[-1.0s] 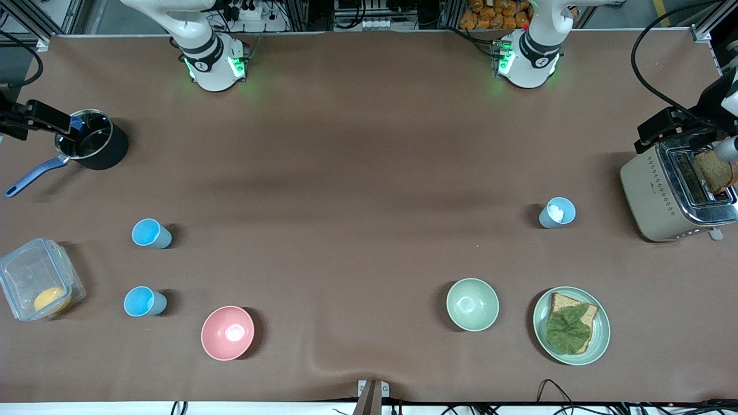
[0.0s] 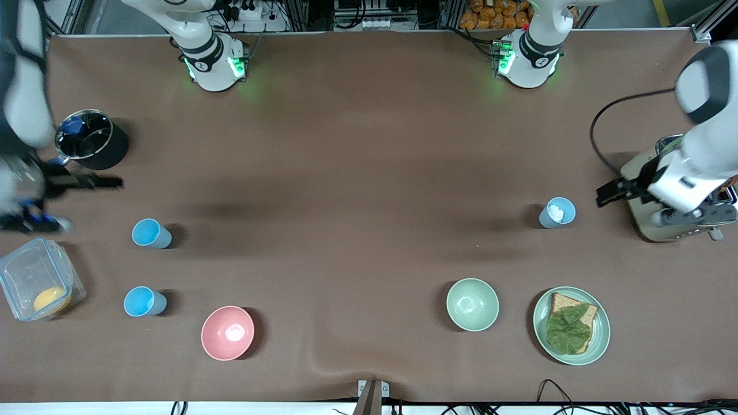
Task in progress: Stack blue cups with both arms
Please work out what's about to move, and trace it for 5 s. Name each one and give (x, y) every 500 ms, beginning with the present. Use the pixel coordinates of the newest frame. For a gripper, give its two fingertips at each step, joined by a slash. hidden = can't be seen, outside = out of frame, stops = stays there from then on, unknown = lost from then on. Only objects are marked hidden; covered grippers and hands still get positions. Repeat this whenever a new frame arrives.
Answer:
blue cup: (151, 234) (151, 234) (151, 234) (151, 234) (151, 234) (151, 231) (151, 231) (151, 231) (151, 231) (181, 223) (212, 214)
pale blue cup with white inside: (557, 213) (557, 213) (557, 213) (557, 213) (557, 213) (543, 215) (489, 217) (422, 205) (354, 194) stops
robot's left gripper: (602, 202)/(642, 199) (569, 221)/(603, 218) (561, 222)/(589, 218) (562, 219)/(589, 216) (563, 214)/(580, 212) (561, 214)/(562, 214) (490, 215)/(491, 214) (394, 190)/(394, 190) (363, 190)/(365, 189) (359, 199)/(378, 191) (454, 205)/(490, 189)
robot's right gripper: (81, 178)/(119, 180) (112, 222)/(144, 222) (138, 230)/(169, 229) (151, 227)/(181, 227) (161, 226)/(170, 225) (157, 225)/(159, 225) (157, 225)/(159, 225) (157, 225)/(159, 225) (158, 225)/(159, 225) (169, 222)/(171, 222) (210, 213)/(211, 213)

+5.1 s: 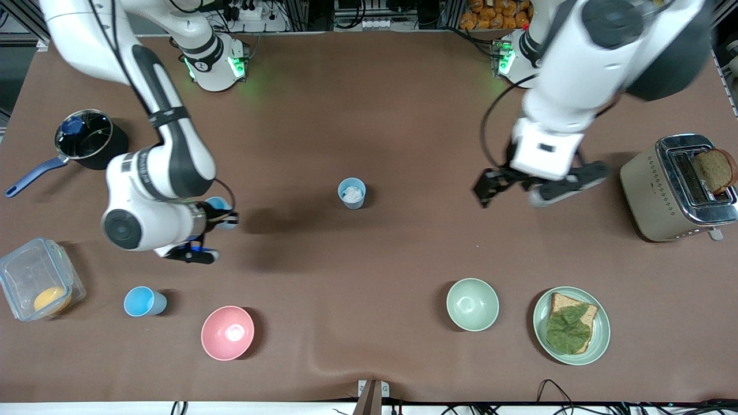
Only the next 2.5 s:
blue cup: (220, 212) hidden (352, 190) stops
robot's left gripper: (484, 204)/(522, 189) (586, 191)/(631, 183) (616, 171)/(663, 164) (615, 169)/(661, 164) (612, 169)/(658, 164) (617, 165)/(663, 161)
robot's right gripper: (231, 210)/(232, 210) (331, 172)/(333, 172) (361, 165)/(363, 166) (362, 174)/(363, 175) (332, 179)/(352, 186) (194, 201)/(232, 201)

